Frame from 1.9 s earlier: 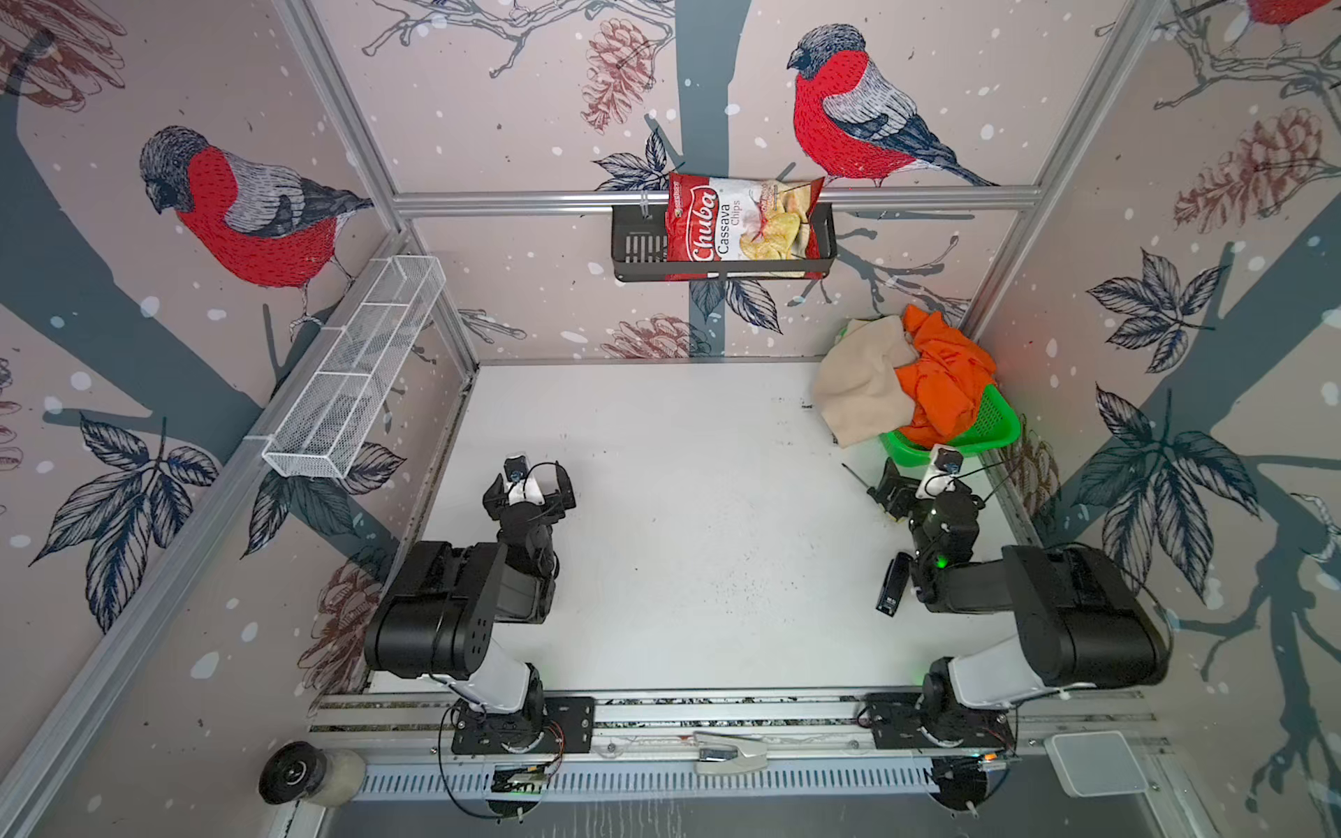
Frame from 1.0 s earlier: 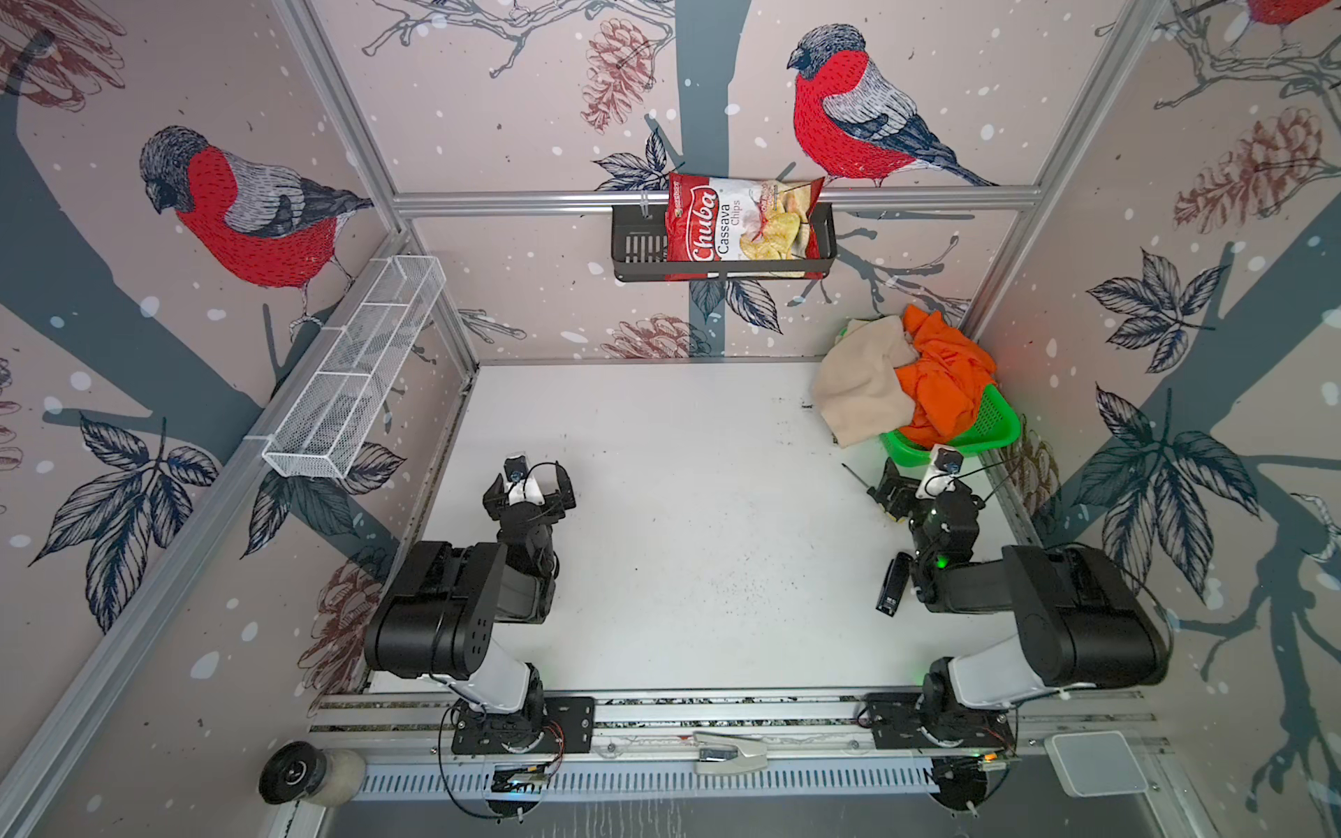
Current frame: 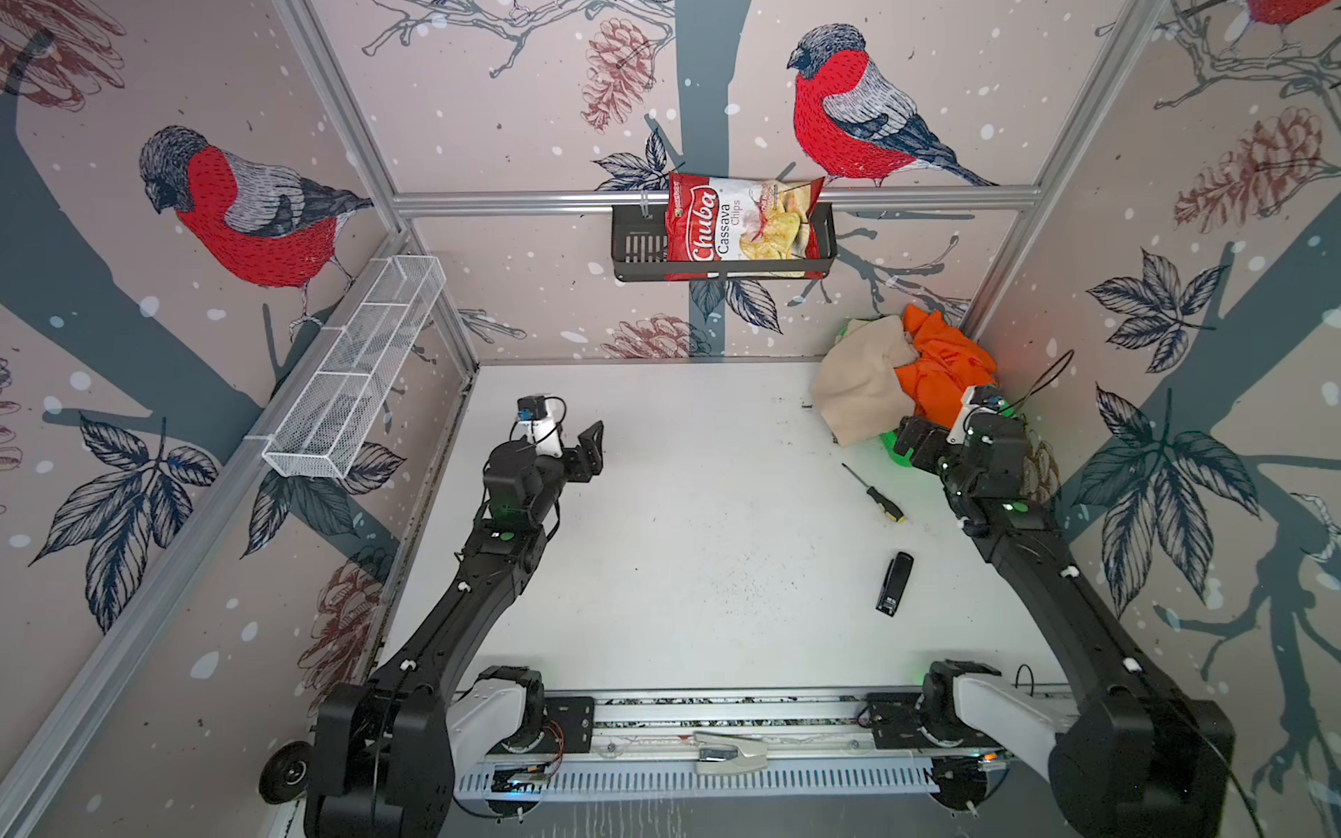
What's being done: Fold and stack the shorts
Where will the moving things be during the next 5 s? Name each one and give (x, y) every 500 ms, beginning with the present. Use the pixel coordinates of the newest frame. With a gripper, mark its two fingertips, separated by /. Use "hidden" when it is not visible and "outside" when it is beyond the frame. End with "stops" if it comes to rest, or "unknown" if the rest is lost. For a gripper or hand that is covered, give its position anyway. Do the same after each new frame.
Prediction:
orange shorts: (945, 377) (945, 377) (943, 378) (951, 375) (966, 342) (990, 290) (920, 306) (750, 384) (681, 443) (677, 459) (677, 459)
robot's left gripper: (563, 424)/(601, 424) (613, 422)/(648, 424) (616, 428)/(652, 428) (618, 423)/(653, 423) (614, 411)/(650, 410) (607, 402)/(644, 401) (602, 397)/(640, 396) (582, 397)/(622, 393) (589, 432)/(628, 429) (608, 442)/(644, 438) (610, 444)/(645, 440)
robot's right gripper: (904, 420)/(955, 439) (923, 368)/(969, 393) (929, 351)/(964, 378) (943, 364)/(944, 365) (1009, 253)/(1010, 255) (1076, 149)/(1077, 150) (988, 105)/(990, 105) (751, 238)/(753, 237) (763, 361)/(802, 367) (816, 440)/(856, 456) (828, 432)/(862, 459)

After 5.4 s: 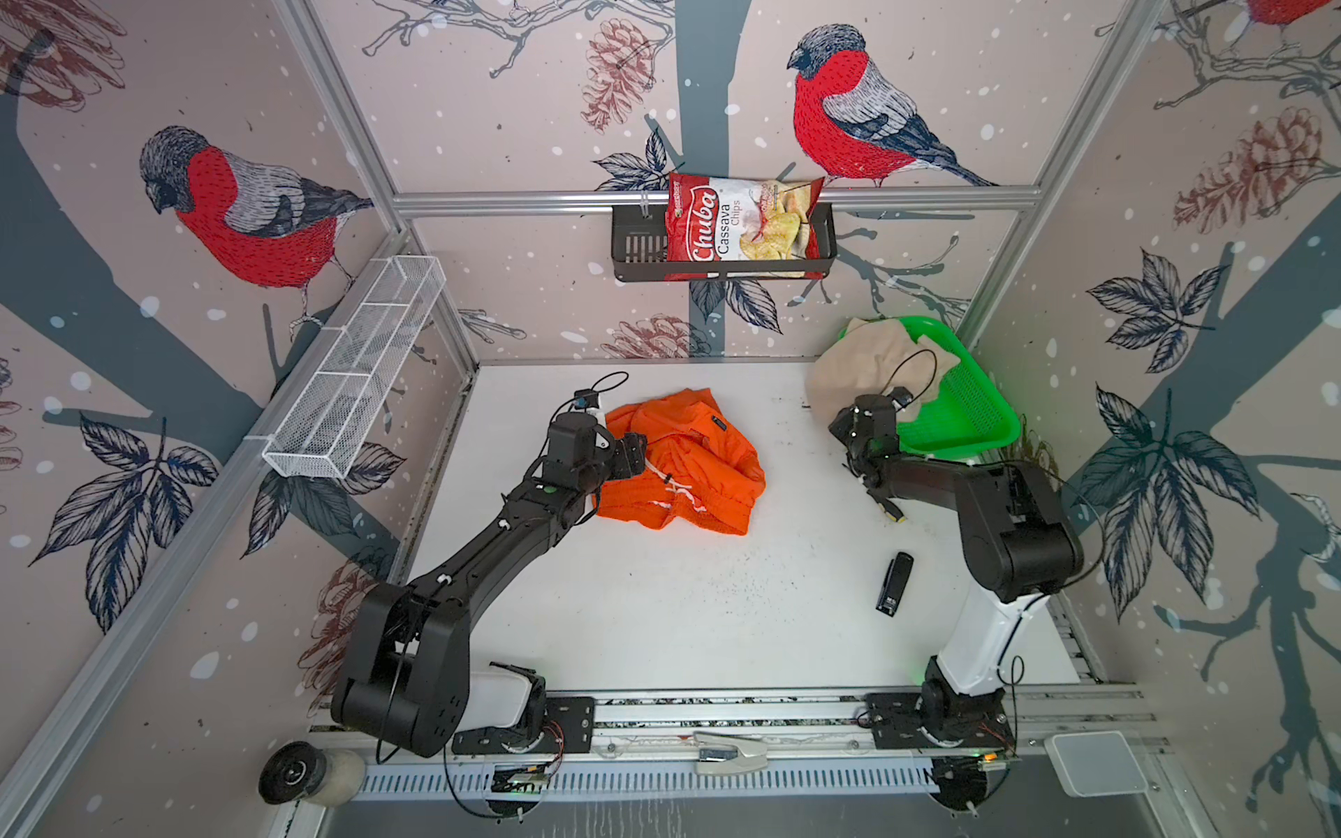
orange shorts: (677, 459) (677, 459) (677, 459) (677, 459) (677, 459) (677, 459) (677, 459) (677, 457) (693, 428) (719, 398) (703, 393)
beige shorts: (876, 377) (907, 365) (924, 385) stops
robot's left gripper: (609, 443)/(645, 439) (609, 443)/(645, 438) (611, 443)/(647, 438) (621, 444)/(654, 440) (619, 478)/(651, 469) (592, 503)/(616, 485) (596, 507)/(614, 490) (604, 500)/(613, 492) (601, 449)/(602, 448) (570, 347)/(572, 347) (567, 338)/(569, 337)
robot's right gripper: (841, 410)/(855, 423) (928, 314)/(930, 315) (945, 369)/(951, 373) (918, 334)/(960, 354) (774, 431)/(811, 431) (745, 508)/(772, 518) (737, 518)/(757, 529) (731, 520)/(745, 528) (767, 445)/(769, 446) (847, 354)/(848, 354) (829, 349)/(830, 349)

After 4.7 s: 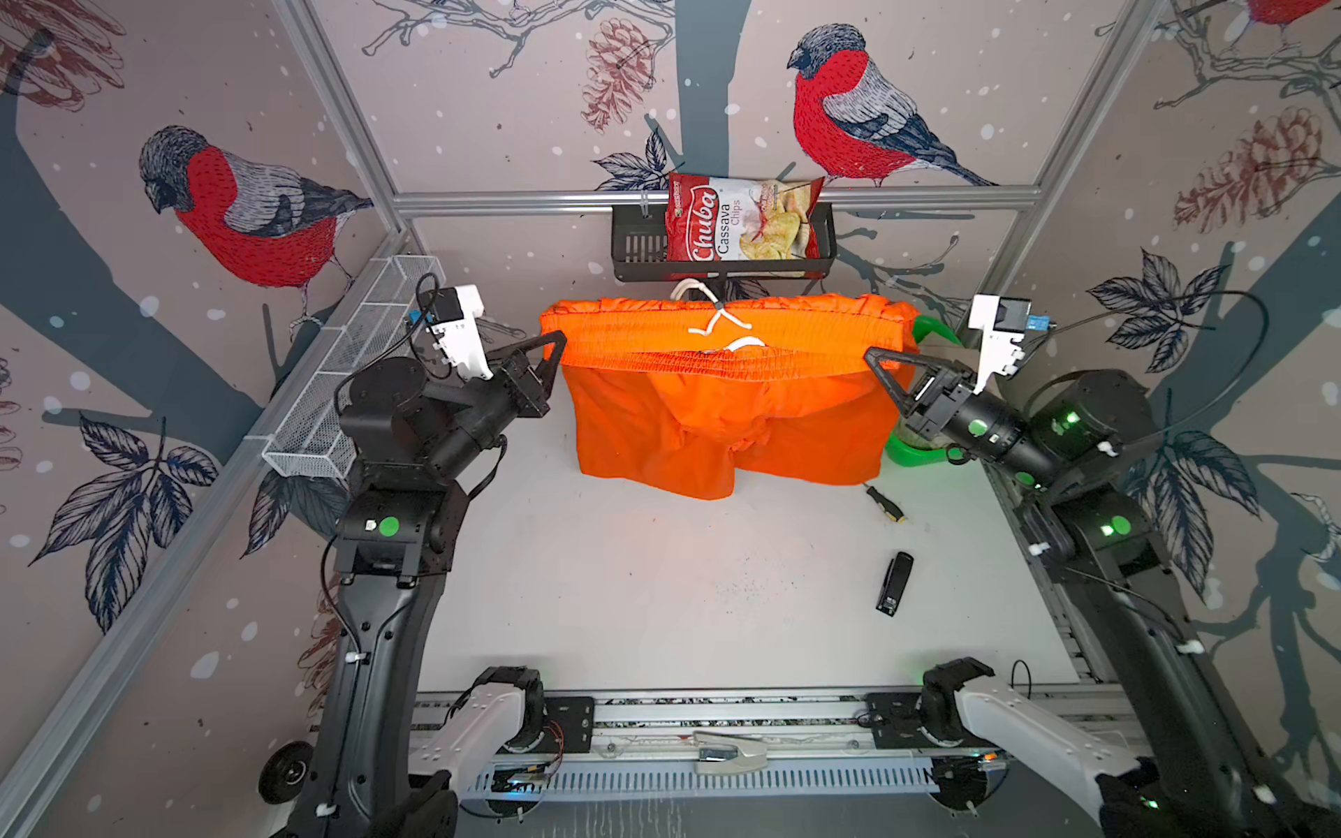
orange shorts: (729, 392) (686, 394) (659, 352) (677, 450) (694, 463) stops
robot's left gripper: (555, 334)/(557, 333) (564, 315)/(566, 315) (558, 388)/(560, 387) (560, 543)/(579, 526) (584, 530)/(605, 516) (646, 525)/(663, 515) (629, 509)/(645, 500) (644, 498)/(664, 498) (628, 529)/(645, 522) stops
robot's right gripper: (871, 349)/(872, 349) (794, 322)/(795, 322) (778, 383)/(779, 384) (780, 511)/(796, 522) (810, 476)/(842, 485) (792, 501)/(814, 507) (784, 528)/(805, 534) (751, 524)/(770, 502) (722, 574)/(726, 543) (722, 570)/(723, 545) (723, 527)/(739, 502)

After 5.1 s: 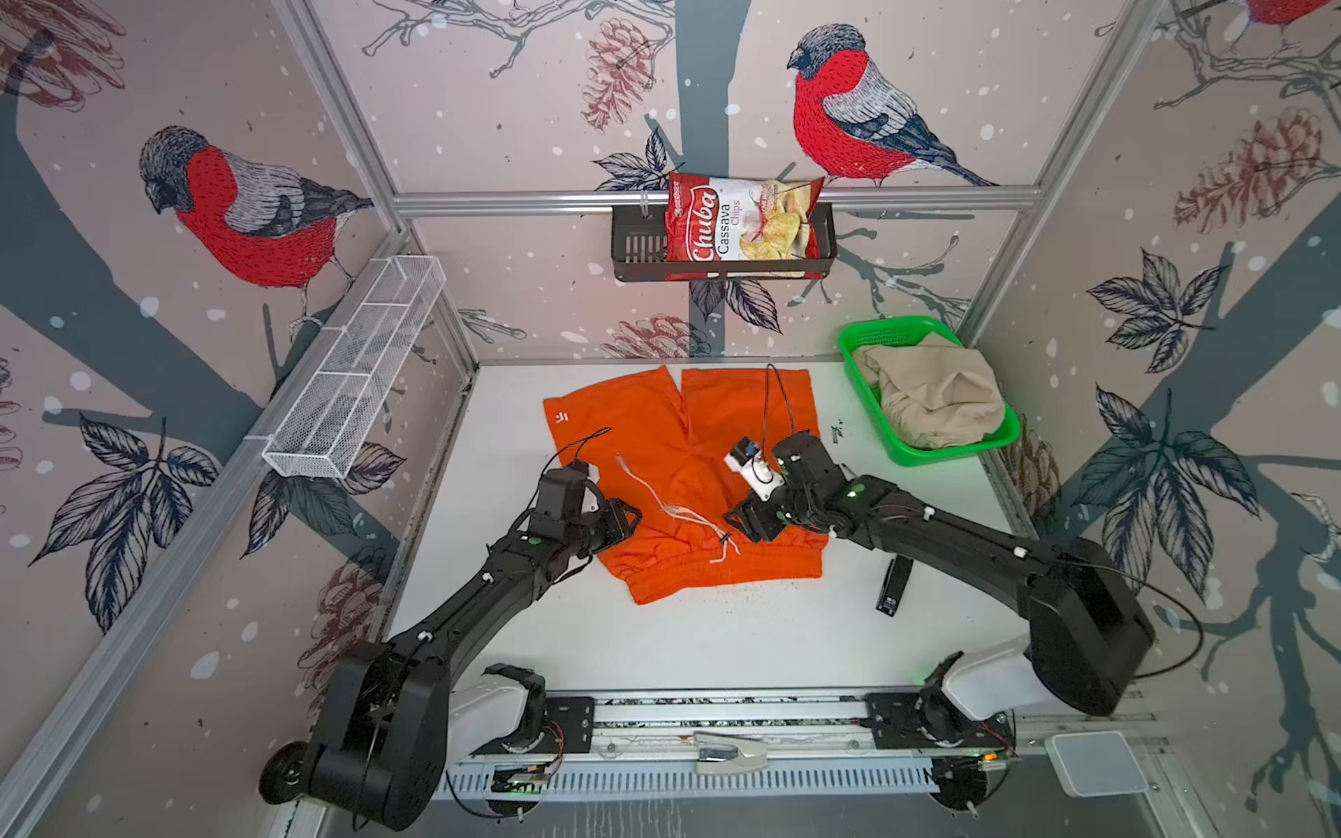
orange shorts: (694, 473) (689, 475) (677, 478) (664, 478) (654, 480) (646, 484) (639, 488) (639, 488) (641, 488) (655, 487) (670, 486)
robot's left gripper: (624, 524)/(640, 515) (638, 559)/(654, 552) (635, 580)/(649, 574) (640, 560)/(656, 553) (642, 579)/(657, 574) (657, 589)/(672, 585) (695, 574)/(713, 573) (662, 544)/(679, 538) (640, 545)/(655, 537) (613, 521)/(627, 511) (596, 497)/(610, 488)
robot's right gripper: (726, 518)/(748, 498) (774, 534)/(803, 545) (765, 508)/(793, 517) (773, 459)/(804, 466) (746, 504)/(773, 516) (750, 474)/(773, 486) (749, 431)/(775, 439) (710, 538)/(737, 543) (710, 580)/(737, 583) (759, 532)/(788, 536) (749, 564)/(775, 570)

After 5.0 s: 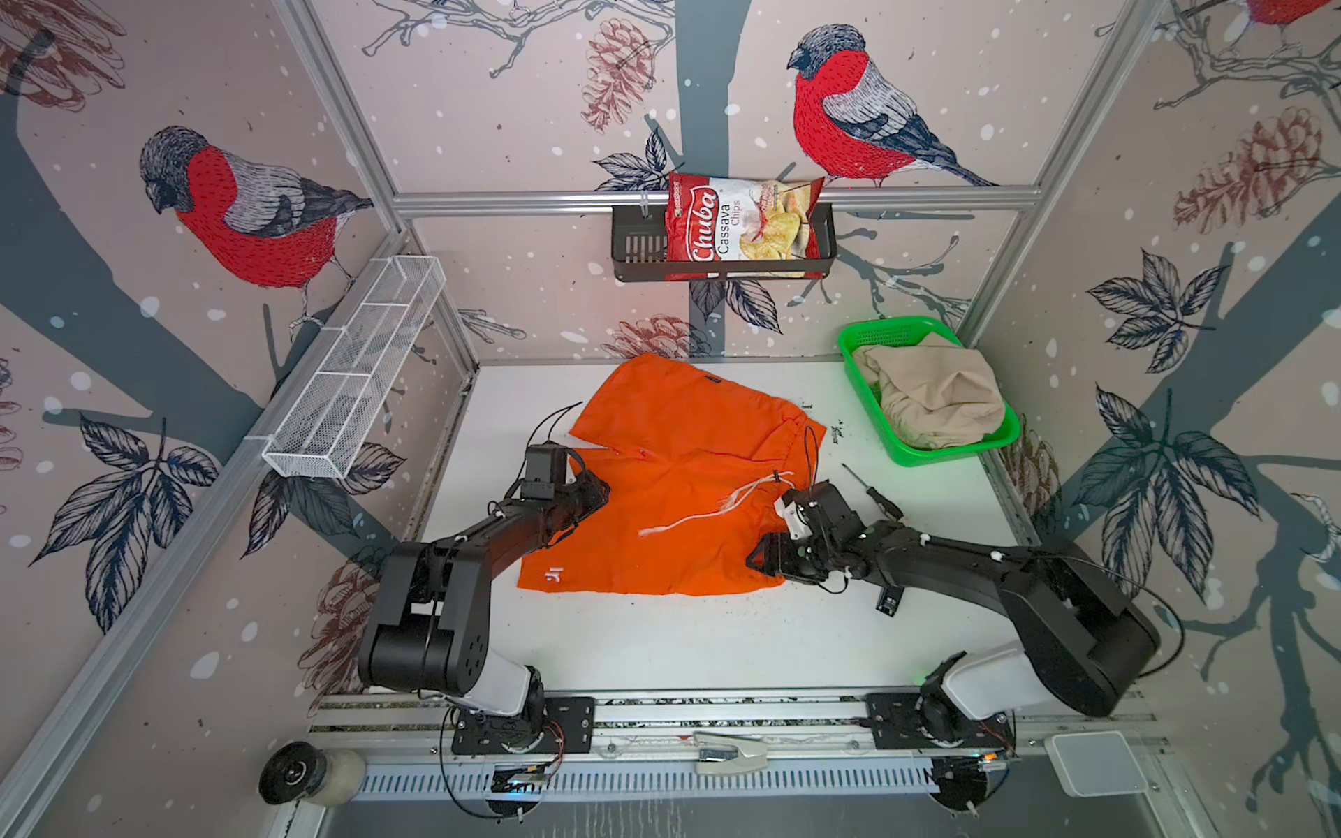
robot's left gripper: (594, 497)/(608, 487) (584, 491)/(597, 481) (596, 506)/(607, 497) (597, 482)/(608, 473) (584, 465)/(596, 456) (584, 509)/(596, 500) (560, 483)/(572, 473) (563, 504)/(576, 493) (568, 514)/(580, 504) (582, 521)/(593, 510) (584, 485)/(595, 475)
robot's right gripper: (749, 564)/(776, 570) (774, 526)/(800, 534) (773, 523)/(799, 534) (772, 547)/(797, 558) (768, 491)/(793, 504) (772, 525)/(798, 537) (754, 479)/(778, 491) (816, 525)/(833, 548) (807, 539)/(819, 565) (796, 537)/(799, 544) (791, 525)/(792, 528)

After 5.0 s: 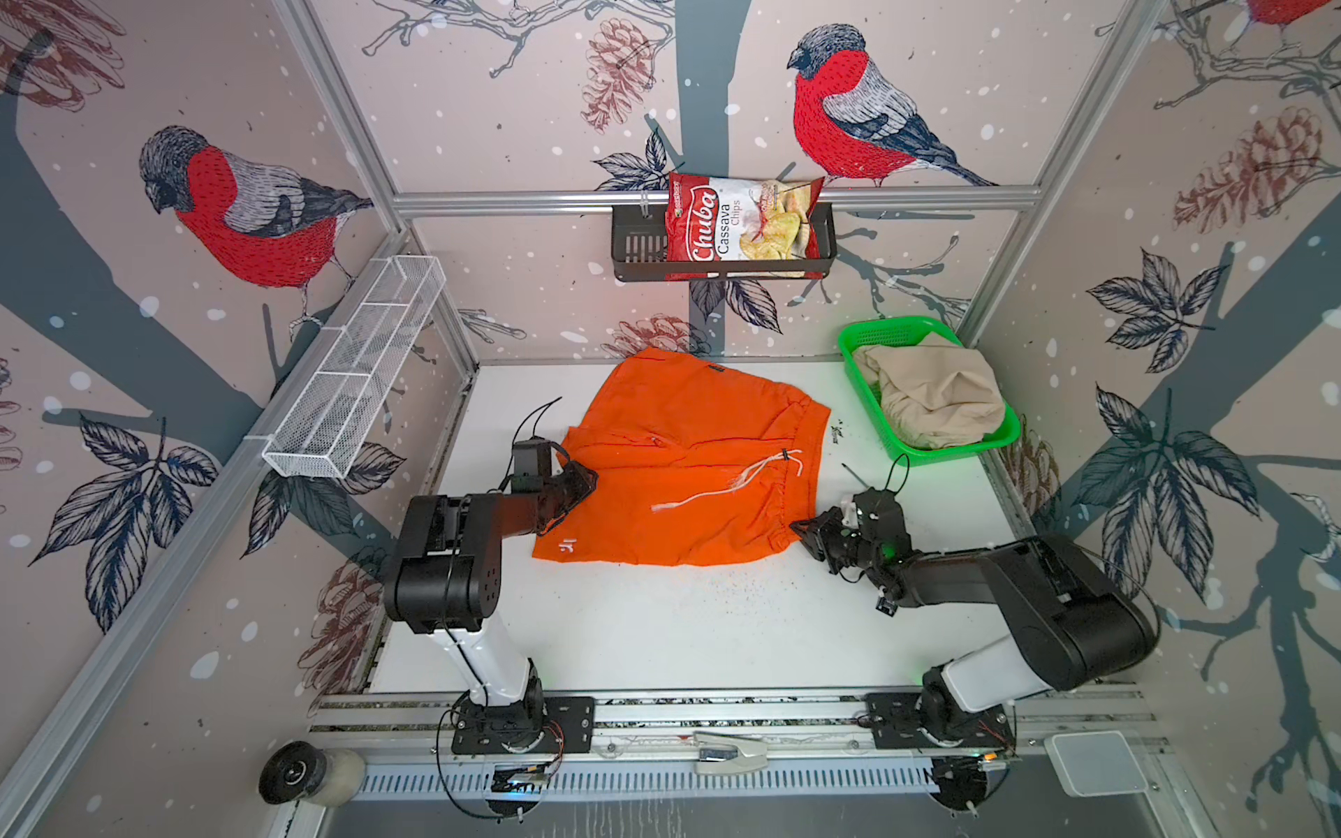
robot's left gripper: (584, 485)/(595, 475) (570, 473)/(587, 460) (546, 543)/(563, 523) (521, 564)/(534, 544) (526, 560)/(534, 544) (527, 540)/(533, 528) (531, 538)/(531, 537) (524, 544)/(525, 543) (505, 521)/(505, 521) (488, 515)/(489, 514) (504, 457)/(505, 456)
robot's right gripper: (791, 525)/(792, 528) (782, 509)/(783, 512) (781, 513)/(783, 517) (780, 515)/(782, 518) (779, 516)/(781, 519) (780, 517)/(782, 521) (784, 520)/(786, 524) (793, 550)/(796, 553) (791, 546)/(793, 549) (803, 550)/(806, 553) (818, 516)/(822, 520)

